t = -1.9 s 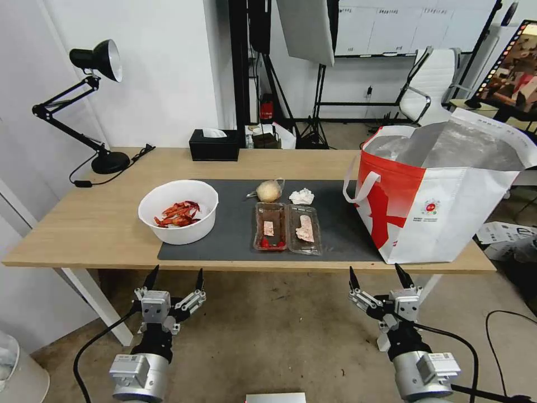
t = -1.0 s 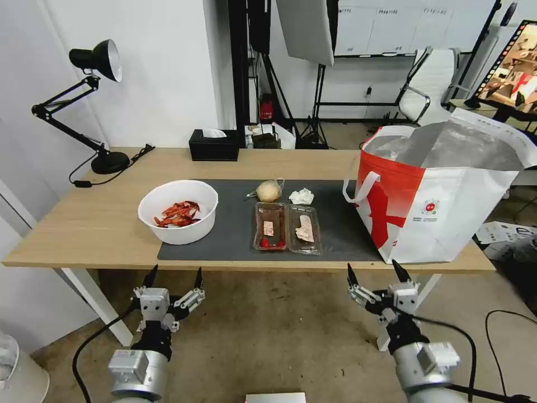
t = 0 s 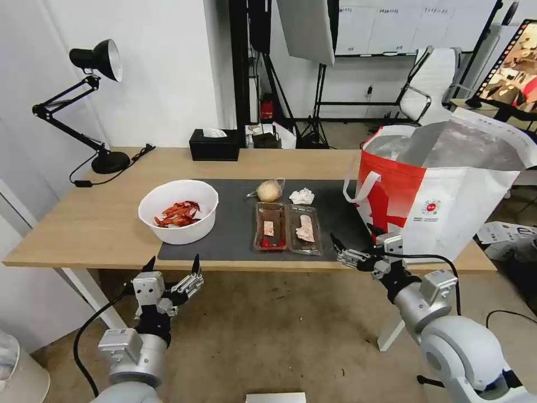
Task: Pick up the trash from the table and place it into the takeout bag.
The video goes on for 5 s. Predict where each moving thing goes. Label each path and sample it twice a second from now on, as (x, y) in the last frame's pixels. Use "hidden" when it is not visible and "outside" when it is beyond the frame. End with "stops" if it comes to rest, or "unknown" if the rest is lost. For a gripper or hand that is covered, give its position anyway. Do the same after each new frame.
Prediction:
clear plastic clamshell box: (287, 228) (287, 228) (287, 228) (287, 228) (287, 228) (287, 227) (286, 226) (280, 225) (270, 226) stops
robot's right gripper: (356, 234) (346, 240) (304, 247) (283, 246) (287, 245) (286, 243) (294, 234) (293, 214) (274, 216) (265, 187) (261, 198)

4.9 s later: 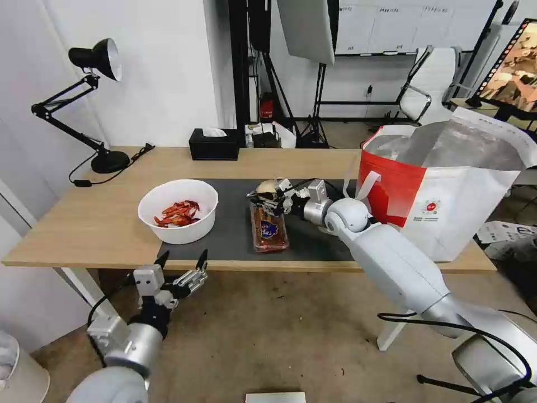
clear plastic clamshell box: (269, 226) (269, 226) (269, 226) (269, 226) (269, 226) (270, 226) (268, 220) (256, 185) (265, 143) (366, 101) (423, 116)
robot's left gripper: (178, 262) (215, 245) (233, 227) (247, 225) (254, 226) (256, 230) (257, 233) (250, 215) (238, 146) (349, 96) (399, 129)
robot's right gripper: (260, 195) (265, 211) (266, 210) (265, 209) (266, 209) (268, 207) (268, 207) (282, 174) (319, 215) (342, 247) (337, 248)

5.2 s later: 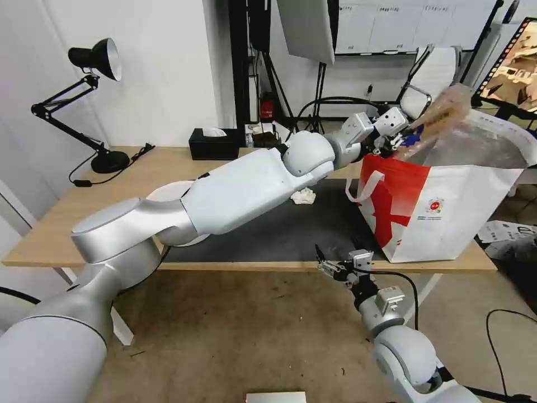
robot's left gripper: (405, 132) (384, 124) (287, 165) (234, 240) (220, 265) (219, 265) (213, 261) (211, 264) stops
robot's right gripper: (338, 247) (340, 245) (340, 238) (350, 240) (351, 258) (342, 257) (310, 202) (311, 195) (308, 197) (299, 197) (304, 196)

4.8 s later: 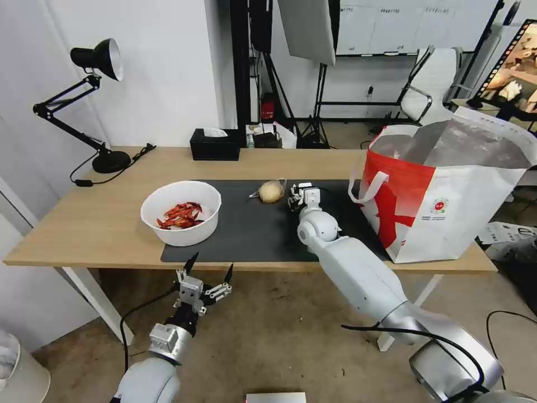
crumpled white tissue: (300, 195) (300, 177) (373, 110) (422, 123) hidden hidden hidden hidden hidden hidden hidden
robot's right gripper: (301, 198) (302, 184) (376, 118) (415, 132) (419, 124) (386, 123) (343, 222) (339, 265) (326, 251) (283, 178) (268, 186)

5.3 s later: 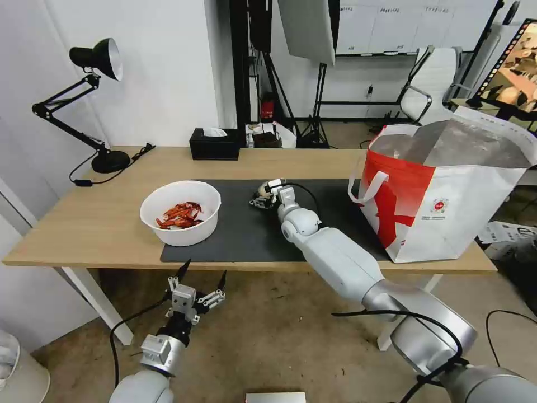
plastic-wrapped round bun: (270, 191) (274, 185) (301, 160) (412, 100) (430, 117) hidden hidden hidden hidden hidden hidden
robot's left gripper: (204, 273) (205, 272) (204, 271) (210, 273) (211, 272) (211, 271) (209, 268) (199, 268) (202, 273) (175, 237) (138, 205)
robot's right gripper: (270, 191) (269, 191) (298, 162) (424, 108) (431, 124) (430, 127) (410, 136) (341, 224) (336, 279) stops

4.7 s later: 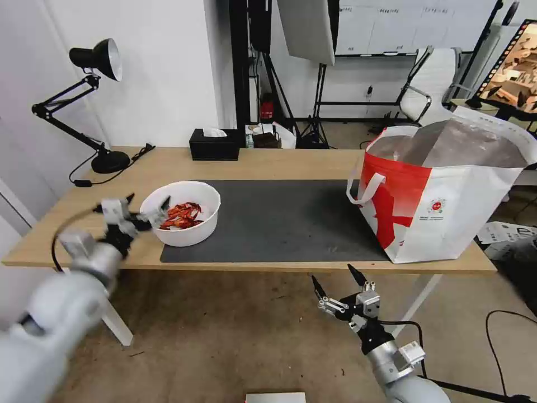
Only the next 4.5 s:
white bowl of crayfish shells: (180, 213) (180, 213) (180, 213) (181, 206) (182, 199) (224, 160) (298, 109) (378, 99) (396, 117) (414, 134)
robot's left gripper: (148, 201) (133, 216) (140, 219) (149, 220) (151, 218) (165, 155) (268, 95) (336, 86) (369, 98) (372, 115)

